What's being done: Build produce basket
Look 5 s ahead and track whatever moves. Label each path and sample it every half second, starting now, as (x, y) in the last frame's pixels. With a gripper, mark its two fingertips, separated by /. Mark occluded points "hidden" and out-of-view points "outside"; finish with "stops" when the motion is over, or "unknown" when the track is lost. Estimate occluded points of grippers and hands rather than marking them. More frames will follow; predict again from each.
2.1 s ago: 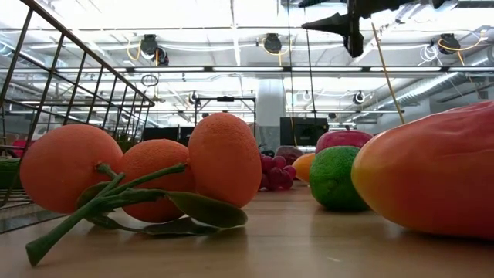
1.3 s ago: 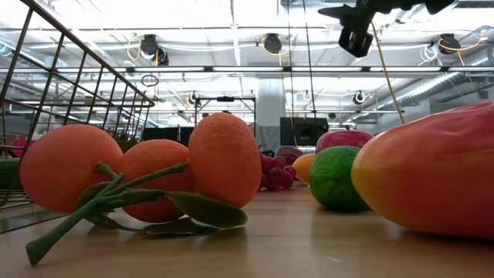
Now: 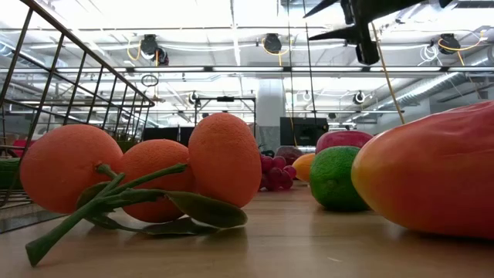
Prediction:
green pear: hidden hidden hidden (76, 19) (55, 90) (46, 127) (38, 146) stops
robot's left gripper: outside outside outside (107, 11)/outside (101, 88)/(82, 63) (95, 122)/(72, 103) (111, 113)/(78, 79) (123, 53)/(94, 11) (122, 11)/outside (140, 20)/(137, 6) (155, 36)/(155, 25)
robot's right gripper: (305, 19)/(310, 37) (308, 12)/(313, 31) (309, 12)/(314, 31) (311, 22)/(316, 40) (309, 22)/(314, 41) (308, 23)/(313, 41) (308, 24)/(313, 42) (304, 18)/(310, 36) outside (300, 5)/(308, 17) (327, 37)/(331, 46)

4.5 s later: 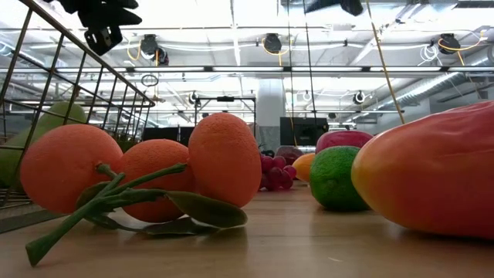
robot's left gripper: (140, 20)/(137, 6) (155, 36)/(155, 25) (161, 44)/(162, 35) (162, 46)/(165, 37) (166, 42)/(168, 33) stops
robot's right gripper: (300, 5)/(308, 17) (327, 37)/(331, 46) (320, 62)/(318, 68) (308, 111)/(301, 112) (320, 145)/(307, 142) (320, 166)/(307, 160) (319, 166)/(307, 160) (315, 177)/(306, 172) (325, 180)/(321, 178) (329, 177)/(328, 177) (339, 179)/(330, 174)

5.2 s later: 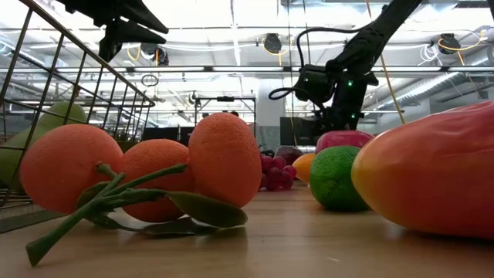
robot's right gripper: (342, 179)/(333, 175) (340, 181)/(338, 180) (342, 173)/(341, 173) (323, 139)/(323, 139) (310, 109)/(310, 109) (295, 123)/(297, 126) (292, 115)/(294, 119) (294, 119)/(298, 127) (302, 133)/(304, 137) (298, 130)/(298, 130) (299, 56)/(299, 57)

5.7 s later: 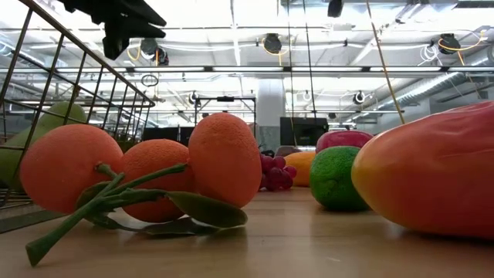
robot's left gripper: (166, 34)/(167, 24) (160, 10)/outside (161, 13)/(160, 0) (170, 5)/outside (181, 10)/outside (189, 12)/(192, 0) outside outside outside outside outside

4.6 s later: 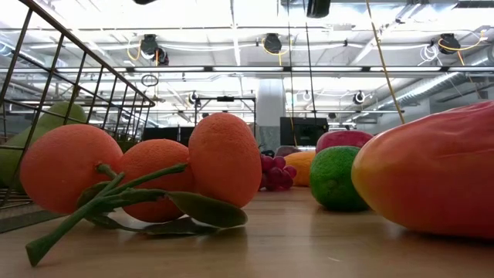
green pear: hidden hidden hidden (272, 0) (271, 0) (270, 0) hidden hidden hidden (6, 27) (3, 61)
robot's left gripper: outside outside (269, 5)/outside (275, 12)/outside (288, 9)/outside outside outside outside outside (40, 36)/outside (23, 84)/outside
robot's right gripper: outside outside outside outside outside outside outside outside outside outside/(291, 7) outside

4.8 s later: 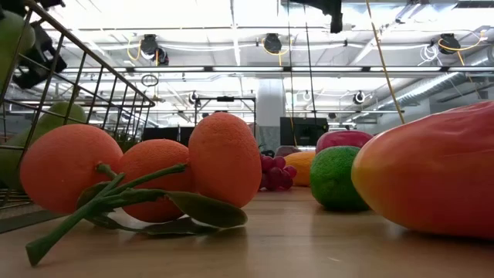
green pear: (5, 49) (0, 80) hidden hidden hidden hidden hidden hidden hidden hidden hidden
robot's left gripper: (28, 60)/outside (12, 92)/outside outside outside outside outside outside (290, 11)/outside (277, 23)/outside (279, 10)/outside (279, 14)/outside
robot's right gripper: outside/(291, 0) outside outside outside outside outside/(361, 5) (382, 19)/(388, 51) (349, 44)/(368, 69) (340, 56)/(357, 74) (345, 57)/(345, 74) (359, 109)/(351, 117)

